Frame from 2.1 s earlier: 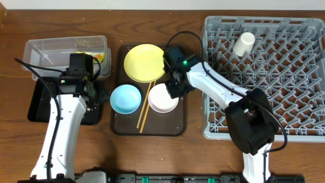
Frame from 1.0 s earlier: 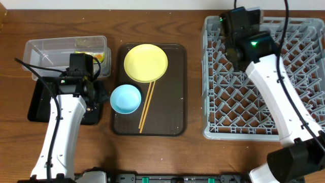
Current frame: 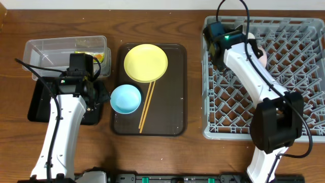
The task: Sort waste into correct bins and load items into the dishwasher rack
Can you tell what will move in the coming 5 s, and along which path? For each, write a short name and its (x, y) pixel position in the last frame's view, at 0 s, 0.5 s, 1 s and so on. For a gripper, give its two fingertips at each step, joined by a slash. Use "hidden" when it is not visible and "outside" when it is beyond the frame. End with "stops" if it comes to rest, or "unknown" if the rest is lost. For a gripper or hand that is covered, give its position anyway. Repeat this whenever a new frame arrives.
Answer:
pink bowl: (256, 57) (257, 58) (256, 58) (245, 61) (236, 69) (231, 76) stops
robot's left gripper: (88, 102)/(103, 95) (88, 102)/(103, 95) (88, 102)/(103, 95) (89, 102)/(104, 95) (89, 102)/(104, 95) (89, 102)/(104, 95) (89, 102)/(104, 95) (88, 103)/(104, 96) (73, 112)/(87, 101) stops
robot's right gripper: (260, 54)/(260, 54) (260, 54)/(260, 54) (260, 53)/(260, 53) (248, 55)/(249, 54) (224, 71)/(225, 71) (210, 64)/(222, 62) (207, 67)/(218, 65) (195, 68)/(207, 66) (156, 81)/(167, 78) (143, 102)/(153, 100) (146, 105)/(154, 103)

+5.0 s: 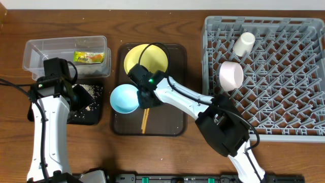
wooden chopstick: (149, 106) (166, 105) (171, 103) (173, 101) (173, 101) (173, 101) (176, 101) (184, 100) (213, 93) (212, 100) (210, 102)
wooden chopstick: (147, 102) (163, 101) (168, 100) stops
robot's right gripper: (146, 105)/(154, 103) (165, 109)/(167, 108) (171, 106)/(178, 105) (174, 98)/(180, 96) (171, 97)/(176, 95) (171, 99)/(177, 97) (174, 101)/(174, 101) (181, 93)/(181, 93) (212, 87)/(212, 87) (212, 93)/(216, 93) (197, 75)/(206, 74)

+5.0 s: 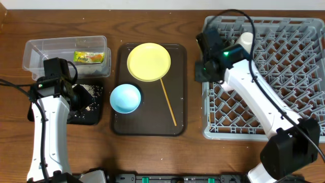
yellow plate: (149, 62) (149, 62) (149, 62) (149, 62) (149, 62) (148, 63) (148, 63) (148, 63) (148, 63) (149, 65) (160, 67)
wooden chopstick: (168, 100) (168, 100) (170, 99) (178, 100) (199, 85) (212, 84) (215, 94) (216, 99) stops
robot's right gripper: (197, 75)/(206, 74) (165, 93)/(175, 90) (168, 102)/(172, 101) (174, 106)/(174, 106) (194, 82)/(194, 82) (214, 86)/(214, 86) (213, 91)/(217, 91) (183, 50)/(194, 49) (161, 62)/(173, 60) (168, 68)/(170, 68) (180, 64)/(180, 64)

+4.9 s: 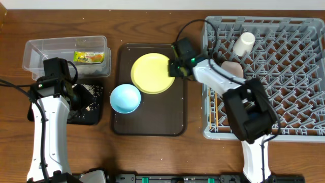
yellow plate: (153, 73) (190, 44) (226, 23) (245, 30) (236, 33) (226, 36) (222, 37) stops
light blue bowl: (125, 99) (125, 99) (125, 99) (125, 99) (125, 99) (125, 99) (125, 99) (126, 99) (128, 99) (144, 87) (166, 72)
robot's right gripper: (174, 69)/(174, 69) (214, 25)/(214, 25) (258, 17)/(258, 17) (254, 27)/(254, 27) (239, 29)/(243, 28) (213, 40)/(228, 35) (172, 55)/(186, 49) (145, 83)/(156, 78) (137, 97)/(146, 93) (147, 95)/(147, 95) (195, 65)/(195, 65)

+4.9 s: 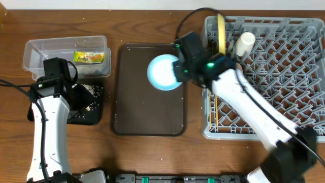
light blue bowl: (166, 72) hidden hidden (280, 62) (282, 61) (285, 60) (286, 65) (284, 73) (272, 79) (259, 90) (258, 92)
robot's right gripper: (181, 68)/(181, 68) (259, 53)/(259, 53) (293, 54)/(293, 54) (285, 56)/(285, 56) (284, 58)/(284, 58) (285, 57)/(285, 57) (297, 55)/(297, 55) (290, 65)/(290, 65) (270, 72)/(270, 72) (244, 84)/(244, 84) (243, 71)/(252, 71)

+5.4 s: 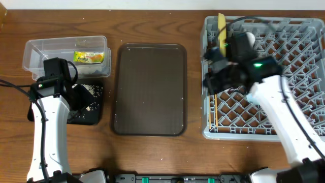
yellow plate: (222, 38) (222, 38) (226, 39) (232, 39) (234, 39) stops
light blue bowl: (259, 91) (263, 88) (267, 88) stops
wooden chopstick: (210, 102) (210, 102) (214, 104) stops
wooden chopstick: (216, 99) (216, 99) (220, 101) stops
dark brown tray: (149, 89) (149, 89) (149, 89) (149, 89) (149, 89) (149, 89) (149, 89) (151, 90) (158, 90) stops
robot's right gripper: (203, 85)/(203, 84) (203, 106)/(203, 106) (207, 101)/(208, 101) (201, 68)/(201, 68) (205, 71)/(205, 71) (207, 69)/(207, 69) (182, 78)/(182, 78) (182, 92)/(182, 92) (189, 92)/(189, 92) stops

